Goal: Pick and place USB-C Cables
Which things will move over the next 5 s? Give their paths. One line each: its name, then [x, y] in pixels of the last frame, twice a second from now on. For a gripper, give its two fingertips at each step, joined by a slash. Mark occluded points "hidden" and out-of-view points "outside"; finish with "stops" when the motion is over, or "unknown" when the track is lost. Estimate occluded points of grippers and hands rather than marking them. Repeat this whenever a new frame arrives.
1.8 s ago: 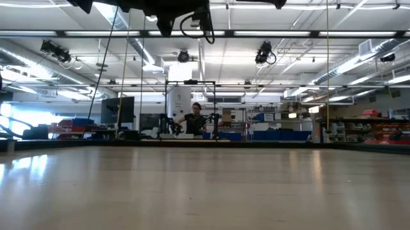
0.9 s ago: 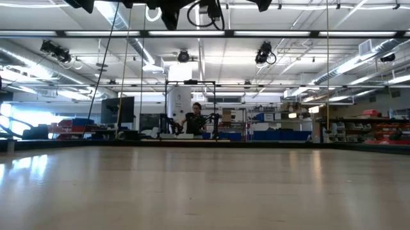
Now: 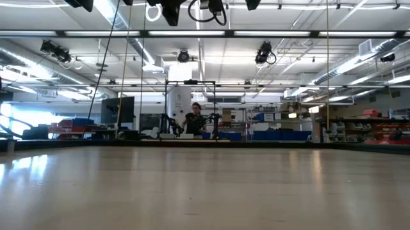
coiled black USB-C cable: [208, 4] [207, 6] [207, 8] [213, 14] [237, 24] [305, 23] [371, 27] hidden hidden hidden hidden
robot's left gripper: outside outside outside outside [208, 0]/outside [205, 1]/outside [205, 1]/outside [205, 1]/outside [203, 7]/outside [202, 11]/outside [202, 13]/outside
robot's right gripper: outside outside outside outside [214, 2]/[214, 3] outside [381, 39]/[379, 40] outside outside outside outside

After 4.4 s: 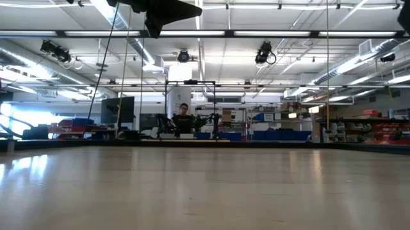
blue plastic bin: hidden hidden hidden hidden hidden [401, 129] [373, 129] [326, 134] [270, 136] [242, 136] [230, 136]
robot's left gripper: [202, 11]/outside [202, 13]/outside [201, 12]/outside [204, 9]/outside [204, 9]/outside outside outside outside outside outside outside
robot's right gripper: outside outside outside outside outside outside [388, 124]/[388, 124] [279, 114]/[278, 115] [233, 124]/[233, 124] [211, 126]/[211, 127] [201, 125]/[201, 125]

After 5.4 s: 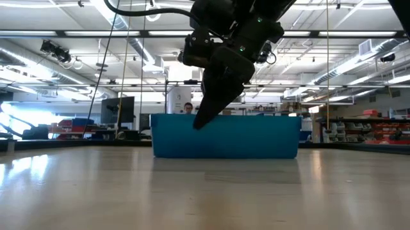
blue plastic bin: [225, 136] [224, 135] [223, 135] [221, 134] [218, 134] [217, 136] stops
robot's right gripper: [197, 123]/[197, 123] [196, 122]/[196, 122] [194, 120]/[194, 120] [192, 119]/[192, 119] [187, 115]/[188, 116] [187, 103]/[188, 105] [253, 64]/[251, 65] [268, 91]/[266, 90] [254, 119]/[253, 118] [253, 127]/[253, 126] [255, 128]/[255, 127]

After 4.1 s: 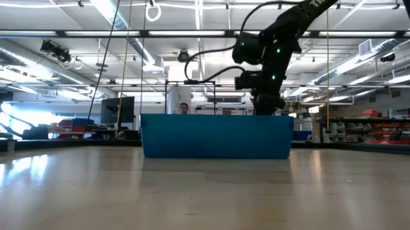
robot's left gripper: outside outside outside outside outside [198, 1]/outside [201, 12]/[199, 3] [191, 20]/[191, 10] [180, 19]/[179, 11] [170, 17]/[169, 10] [155, 17]/[155, 16]
robot's right gripper: [255, 127]/[254, 125] [254, 127]/[253, 126] [256, 128]/[255, 127] [252, 119]/[252, 118] [249, 75]/[248, 75] [255, 54]/[253, 57] [250, 63]/[249, 66] [265, 60]/[264, 63] [264, 54]/[263, 58] [265, 55]/[265, 58] [281, 55]/[281, 56]

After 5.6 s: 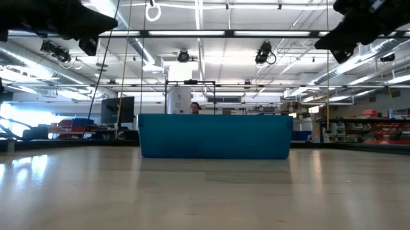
robot's left gripper: [118, 23]/[118, 23] [113, 21]/[113, 21] [111, 18]/[111, 18] [113, 29]/[113, 29] [116, 51]/[116, 51] [109, 44]/[109, 44] [111, 61]/[111, 60] [112, 59]/[111, 59] [112, 55]/[112, 54] stops
robot's right gripper: [315, 45]/[315, 45] [331, 35]/[331, 35] [332, 39]/[332, 39] [332, 48]/[332, 48] [333, 52]/[333, 52] [333, 48]/[332, 48] [328, 51]/[328, 51] stops

